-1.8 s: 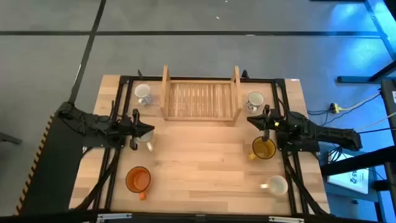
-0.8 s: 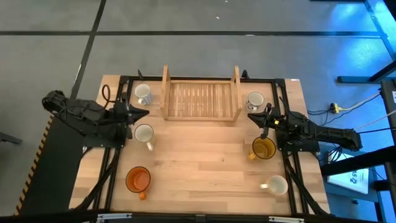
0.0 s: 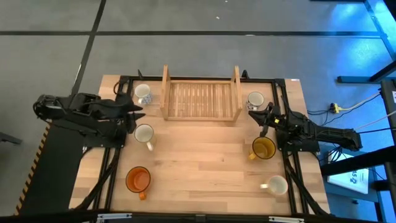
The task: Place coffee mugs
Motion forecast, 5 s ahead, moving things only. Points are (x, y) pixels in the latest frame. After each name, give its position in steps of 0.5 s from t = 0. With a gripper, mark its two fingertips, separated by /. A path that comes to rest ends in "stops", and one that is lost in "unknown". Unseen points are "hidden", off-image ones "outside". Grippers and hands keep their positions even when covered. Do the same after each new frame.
pale yellow mug with white handle: (145, 136) (145, 136) (145, 136) (145, 136) (146, 136) (148, 135) (160, 118) (176, 98) (179, 87) stops
robot's left gripper: (143, 110)/(146, 115) (143, 116)/(145, 122) (141, 120)/(143, 125) (143, 124)/(145, 129) (144, 127)/(144, 129) (147, 125)/(147, 126) (160, 110)/(160, 111) (175, 86)/(175, 87) (179, 76)/(179, 77) stops

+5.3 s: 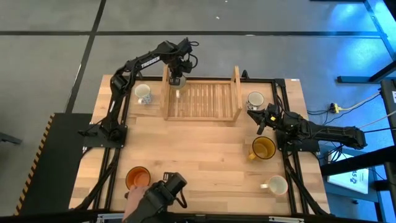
mustard yellow mug: (262, 148) (262, 148) (262, 148) (262, 148) (262, 148) (262, 148) (262, 148) (262, 148) (263, 148) (263, 147) (253, 143)
robot's left gripper: (180, 77)/(179, 78) (181, 75)/(180, 78) (180, 73)/(180, 77) (184, 70)/(184, 74) (182, 75)/(182, 79) (168, 87)/(167, 91) (158, 98)/(157, 102) stops
robot's right gripper: (247, 112)/(248, 112) (247, 112)/(248, 112) (247, 112)/(248, 112) (248, 111)/(248, 111) (247, 111)/(247, 110) (229, 108)/(229, 107) (220, 128)/(221, 128) (247, 145)/(251, 144) (249, 149)/(257, 148) (252, 148)/(253, 148) (243, 146)/(243, 146)

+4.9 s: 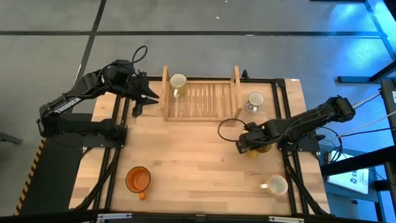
mustard yellow mug: (260, 144) (225, 141) (207, 115) (202, 96) (200, 91) (200, 90) (198, 89) stops
robot's left gripper: (159, 98)/(158, 102) (159, 101)/(159, 105) (159, 100)/(159, 104) (159, 98)/(158, 102) (159, 96)/(159, 100) (159, 95)/(160, 99) (159, 95)/(160, 99) (159, 95)/(160, 99) (159, 95)/(160, 99) (162, 98)/(162, 103) (157, 126)/(156, 132)
robot's right gripper: (247, 146)/(247, 146) (222, 145)/(222, 145) (202, 119)/(202, 119) (202, 103)/(202, 103) (200, 96)/(200, 95) (195, 94)/(195, 94) (194, 91)/(195, 91) (191, 89)/(194, 87) (189, 89)/(193, 86) (189, 121)/(192, 115) (202, 150)/(205, 144)

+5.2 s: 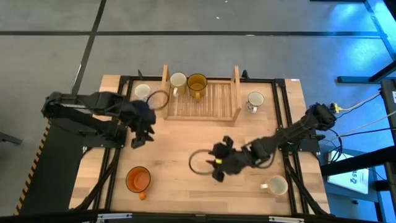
orange mug: (139, 181) (139, 181) (139, 182) (139, 183) (154, 171) (179, 151) (186, 144) (185, 143) (188, 141) (196, 127) (208, 101)
robot's left gripper: (154, 134)/(153, 141) (136, 156)/(136, 163) (137, 164)/(137, 170) (138, 168)/(138, 173) (149, 170)/(149, 171) (174, 143)/(174, 144) (180, 137)/(180, 137) (179, 136)/(180, 137) (178, 136)/(181, 138) (165, 121)/(166, 124) (151, 110)/(151, 115)
robot's right gripper: (206, 161)/(209, 155) (214, 177)/(216, 170) (216, 177)/(218, 169) (216, 176)/(218, 169) (215, 175)/(217, 168) (201, 166)/(205, 156) (194, 158)/(199, 148) (192, 153)/(194, 149) (192, 154)/(193, 151) (201, 142)/(203, 139) (207, 108)/(209, 107)

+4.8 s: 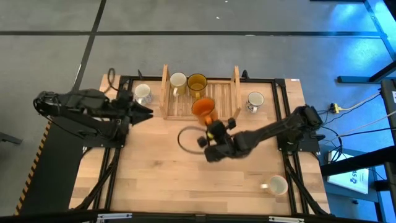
orange mug: (204, 110) (213, 89) (216, 91) (218, 89) stops
robot's left gripper: (154, 112)/(154, 116) (151, 110)/(151, 115) (151, 110)/(151, 115) (151, 110)/(151, 115) (151, 110)/(151, 115) (151, 110)/(151, 115) (151, 110)/(151, 115) (151, 110)/(151, 115) (154, 112)/(154, 117) (163, 121)/(163, 126) (170, 131)/(171, 136)
robot's right gripper: (205, 121)/(208, 119) (210, 96)/(212, 96) (212, 96)/(215, 96) (215, 93)/(217, 93) (214, 93)/(216, 93) (212, 94)/(215, 94) (210, 97)/(218, 96) (206, 99)/(215, 97) (199, 120)/(206, 114) (216, 155)/(223, 147) (256, 183)/(264, 177)

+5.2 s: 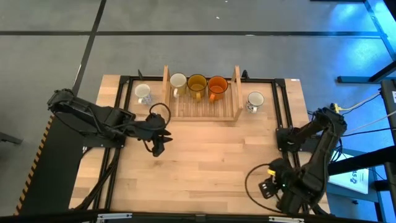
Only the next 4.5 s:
robot's left gripper: (171, 135)/(172, 139) (171, 136)/(173, 141) (172, 135)/(173, 140) (172, 135)/(173, 140) (170, 133)/(171, 138) (154, 125)/(155, 130) (148, 120)/(148, 125) (148, 116)/(148, 121) stops
robot's right gripper: (266, 184)/(276, 179) (263, 181)/(273, 179) (266, 181)/(272, 180) (266, 181)/(266, 181) (256, 180)/(256, 180) (229, 164)/(229, 164) (212, 131)/(212, 131) (215, 114)/(215, 114) stops

